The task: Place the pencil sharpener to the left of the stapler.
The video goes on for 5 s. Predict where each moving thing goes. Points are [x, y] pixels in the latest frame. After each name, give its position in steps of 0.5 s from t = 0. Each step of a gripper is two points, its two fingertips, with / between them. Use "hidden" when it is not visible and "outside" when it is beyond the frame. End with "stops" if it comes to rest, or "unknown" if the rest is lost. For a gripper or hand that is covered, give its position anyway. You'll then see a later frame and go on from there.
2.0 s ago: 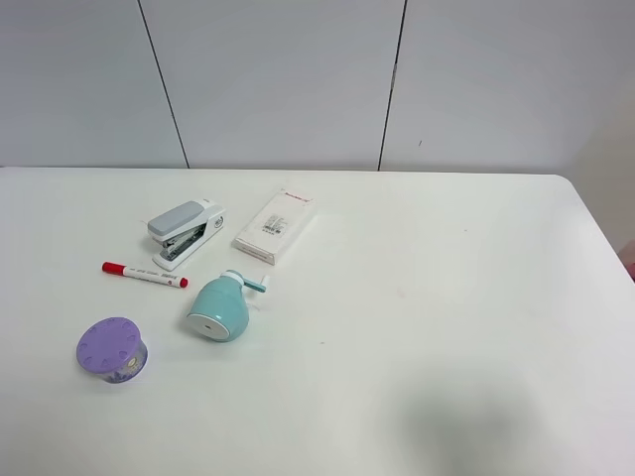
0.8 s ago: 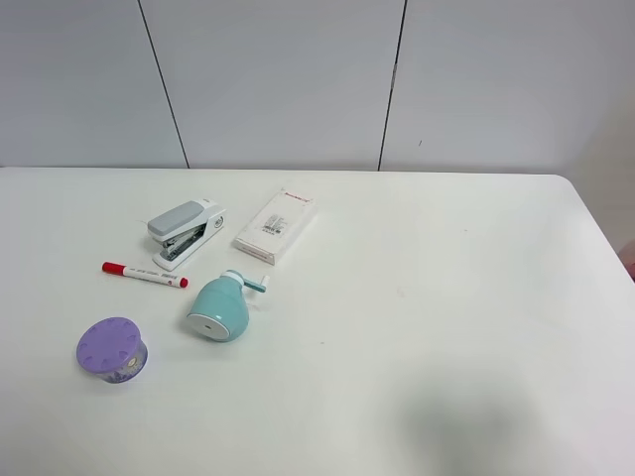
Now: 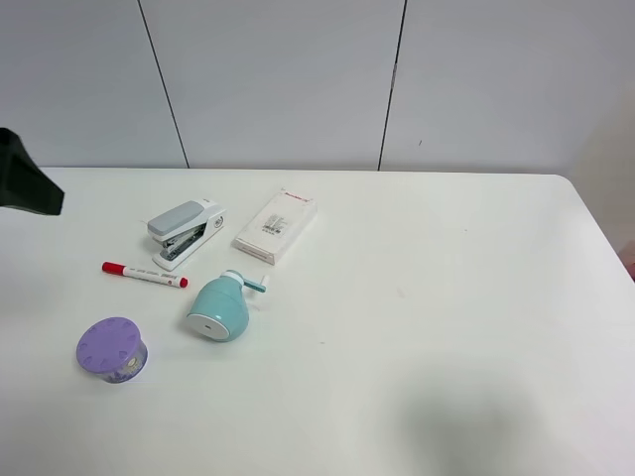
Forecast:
teal hand-crank pencil sharpener: [222, 306] [222, 306] [222, 306] [222, 306] [222, 306] [222, 306] [216, 302] [176, 273] [105, 146] [101, 155] [134, 155]
black robot gripper: [0, 210]/[60, 214] [100, 244]/[192, 249] [160, 275]/[243, 292] [177, 279]/[254, 299] [177, 290]/[249, 312] [180, 302]/[250, 322] [179, 301]/[246, 318] [143, 266]/[201, 292] [71, 145]/[125, 169] [70, 153]/[113, 176] [111, 149]/[150, 166]

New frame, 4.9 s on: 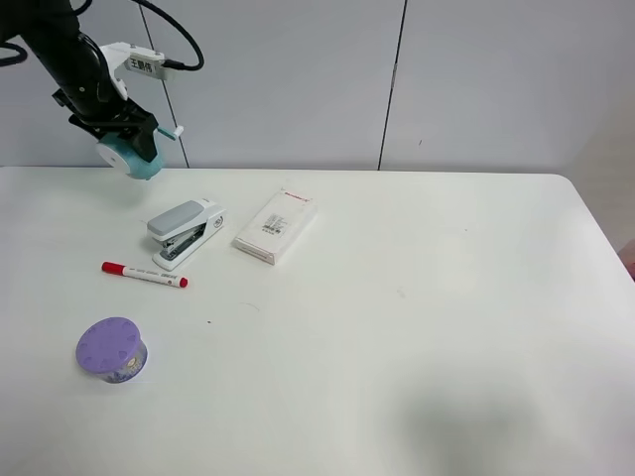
teal hand-crank pencil sharpener: [134, 151] [134, 176] [133, 192] [131, 195] [131, 199] [135, 203] stops
black robot gripper: [111, 145]/[150, 162] [112, 170]/[150, 186] [111, 186]/[149, 203] [108, 190]/[146, 207] [109, 194]/[146, 211] [111, 199]/[149, 215] [110, 199]/[150, 216] [99, 182]/[153, 200] [60, 107]/[127, 121] [39, 64]/[112, 77] outside

